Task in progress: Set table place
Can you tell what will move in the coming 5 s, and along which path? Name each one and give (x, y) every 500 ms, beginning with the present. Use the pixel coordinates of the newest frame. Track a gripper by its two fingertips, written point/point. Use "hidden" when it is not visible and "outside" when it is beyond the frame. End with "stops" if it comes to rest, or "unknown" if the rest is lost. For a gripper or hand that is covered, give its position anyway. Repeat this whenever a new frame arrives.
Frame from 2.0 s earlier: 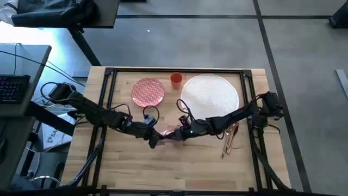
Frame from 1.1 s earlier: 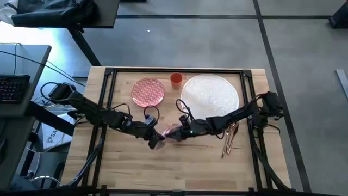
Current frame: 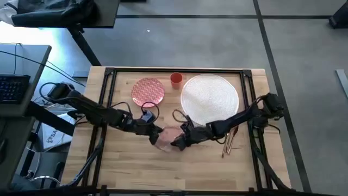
pink cloth napkin: (169, 139) (170, 134) (167, 130) (165, 128) (166, 128) (167, 126) (170, 121) (165, 121) (163, 141) (172, 144) (177, 146)
left gripper: (164, 130)/(163, 131) (163, 122)/(163, 124) (163, 115)/(163, 117) (163, 107)/(163, 108) (163, 107)/(163, 109) (162, 107)/(162, 108) (156, 103)/(156, 104) (143, 96)/(143, 97) (146, 99)/(146, 100) (165, 103)/(164, 104) (173, 103)/(174, 107)
right gripper: (170, 143)/(171, 145) (181, 151)/(183, 152) (180, 141)/(182, 145) (176, 123)/(175, 130) (170, 122)/(169, 132) (172, 118)/(167, 128) (173, 122)/(174, 124) (184, 111)/(184, 113) (183, 126)/(184, 127) (196, 136)/(197, 138) (206, 143)/(208, 145)

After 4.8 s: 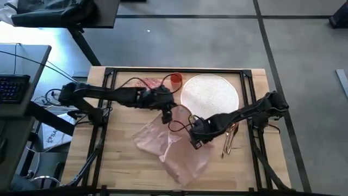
pink cloth napkin: (176, 145) (179, 147) (179, 147) (180, 147) (180, 147) (181, 147) (181, 147) (181, 141) (181, 133) stops
left gripper: (178, 104)/(177, 106) (167, 101)/(170, 108) (148, 122)/(153, 128) (142, 128)/(148, 134) (141, 130)/(147, 135) (143, 129)/(149, 135) (145, 128)/(150, 134) (146, 128)/(150, 133) (146, 128)/(148, 131) (144, 128)/(145, 130) (144, 128)/(145, 130)
right gripper: (204, 142)/(206, 143) (208, 145)/(213, 149) (200, 139)/(210, 146) (192, 137)/(201, 144) (184, 124)/(188, 132) (185, 124)/(188, 130) (183, 116)/(185, 120) (181, 104)/(182, 107) (181, 93)/(182, 95) (181, 98)/(183, 101) (183, 104)/(186, 108)

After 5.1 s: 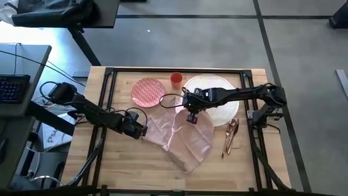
pink cloth napkin: (181, 134) (184, 134) (176, 136) (173, 132) stops
left gripper: (144, 128)/(145, 130) (156, 124)/(156, 125) (147, 110)/(147, 111) (140, 98)/(141, 99) (140, 98)/(140, 100) (140, 101)/(141, 103) (140, 103)/(141, 105) (140, 103)/(141, 105) (140, 103)/(141, 105) (140, 102)/(141, 103) (137, 98)/(138, 99)
right gripper: (183, 105)/(187, 109) (197, 120)/(198, 121) (210, 115)/(211, 117) (207, 91)/(208, 93) (206, 92)/(207, 94) (207, 93)/(210, 97) (202, 89)/(208, 95) (201, 90)/(207, 95) (202, 93)/(204, 95) (200, 89)/(201, 91) (205, 97)/(206, 99)

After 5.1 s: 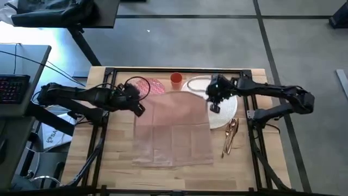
pink cloth napkin: (173, 130) (172, 134) (171, 139) (170, 143) (171, 145) (171, 148) (172, 150) (171, 150) (171, 150) (170, 149) (167, 148)
left gripper: (136, 97)/(137, 99) (136, 118)/(136, 120) (135, 139)/(135, 141) (134, 157)/(134, 159) (137, 165)/(137, 167) (138, 169)/(138, 171) (139, 171)/(139, 173) (138, 172)/(139, 174) (136, 170)/(137, 172) (135, 169)/(135, 170) (130, 162)/(131, 164)
right gripper: (206, 100)/(207, 101) (208, 116)/(209, 118) (211, 132)/(211, 134) (213, 146)/(213, 147) (212, 147)/(213, 149) (212, 151)/(212, 152) (211, 156)/(212, 157) (210, 158)/(211, 160) (209, 155)/(211, 157) (208, 153)/(210, 155) (203, 148)/(205, 149)

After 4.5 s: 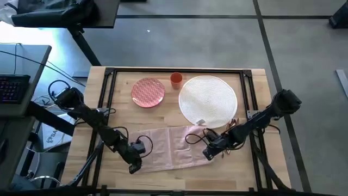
pink cloth napkin: (170, 149) (167, 148) (164, 147) (162, 149) (162, 149) (161, 149) (160, 148) (160, 148) (160, 147) stops
left gripper: (135, 169)/(135, 170) (130, 162)/(131, 164) (126, 155)/(127, 157) (127, 150)/(132, 154) (141, 140)/(147, 146) (153, 133)/(155, 140) (164, 127)/(163, 135) (175, 122)/(171, 132) (184, 128)/(181, 136) (192, 133)/(191, 141) (195, 133)/(194, 138)
right gripper: (208, 153)/(210, 155) (203, 148)/(205, 149) (198, 143)/(200, 144) (198, 146)/(202, 149) (202, 138)/(208, 144) (199, 137)/(204, 143) (195, 135)/(199, 141) (192, 134)/(195, 140) (192, 135)/(196, 140) (192, 135)/(197, 140) (198, 139)/(202, 143)

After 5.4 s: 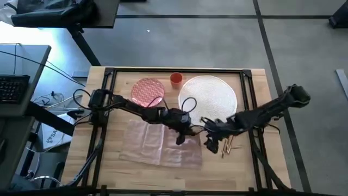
pink cloth napkin: (162, 144) (169, 139) (170, 139) (172, 125) (191, 95) (197, 89) (191, 121) (187, 128) (186, 126) (187, 123) (187, 119)
left gripper: (196, 133)/(196, 134) (198, 124)/(198, 126) (198, 124)/(198, 125) (193, 100)/(192, 101) (192, 64)/(192, 66) (190, 88)/(189, 90) (183, 128)/(183, 130) (174, 152)/(173, 154) (173, 147)/(173, 149) (176, 117)/(176, 119) (174, 109)/(174, 111)
right gripper: (204, 143)/(208, 146) (206, 142)/(209, 148) (205, 138)/(206, 140) (201, 119)/(202, 120) (212, 83)/(213, 84) (209, 108)/(210, 109) (207, 139)/(208, 140) (198, 155)/(199, 156) (200, 145)/(201, 147) (198, 115)/(199, 117) (198, 106)/(199, 107)

